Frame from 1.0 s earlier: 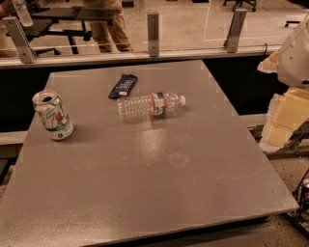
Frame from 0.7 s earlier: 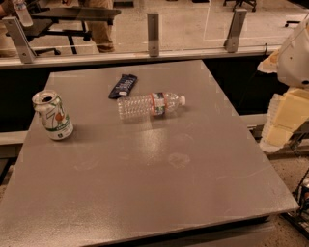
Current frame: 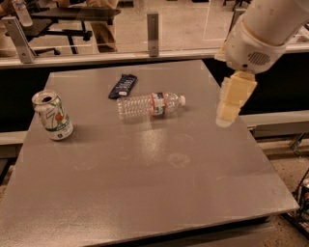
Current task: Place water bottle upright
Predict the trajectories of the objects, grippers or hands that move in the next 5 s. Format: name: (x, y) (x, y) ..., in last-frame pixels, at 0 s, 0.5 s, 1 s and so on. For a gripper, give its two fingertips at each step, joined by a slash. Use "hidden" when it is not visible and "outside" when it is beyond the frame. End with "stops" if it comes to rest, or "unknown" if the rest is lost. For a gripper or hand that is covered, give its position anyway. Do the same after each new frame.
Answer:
clear plastic water bottle: (149, 105) (149, 105) (149, 105) (149, 105) (149, 105) (149, 105) (151, 99) (154, 89) (156, 70) (153, 62) (150, 62)
robot gripper with yellow fingers: (223, 124)/(216, 58) (198, 117)/(189, 58) (177, 115)/(167, 64) (172, 118)/(162, 71) (167, 121)/(157, 78) (164, 117)/(157, 90) (165, 109)/(160, 91) (170, 97)/(163, 79) (177, 77)/(166, 59) (172, 65)/(162, 49) (159, 54)/(158, 50)

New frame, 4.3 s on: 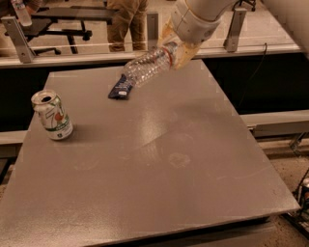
clear plastic water bottle: (154, 62) (151, 62) (148, 62) (145, 60) (145, 59) (145, 58) (149, 58) (154, 63) (156, 69) (157, 74) (159, 78)
robot gripper with yellow fingers: (176, 68)/(163, 49) (163, 58)/(159, 50) (150, 47)/(156, 51) (141, 41)/(153, 49) (139, 42)/(151, 47) (138, 43)/(150, 45) (139, 44)/(153, 45) (142, 54)/(158, 50) (143, 64)/(162, 55) (144, 70)/(164, 60) (146, 75)/(166, 64)

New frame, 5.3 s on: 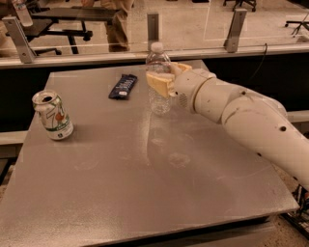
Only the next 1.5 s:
robot gripper with yellow fingers: (147, 77)/(167, 66) (141, 83)/(176, 65) (136, 89)/(185, 64) (132, 94)/(191, 63)

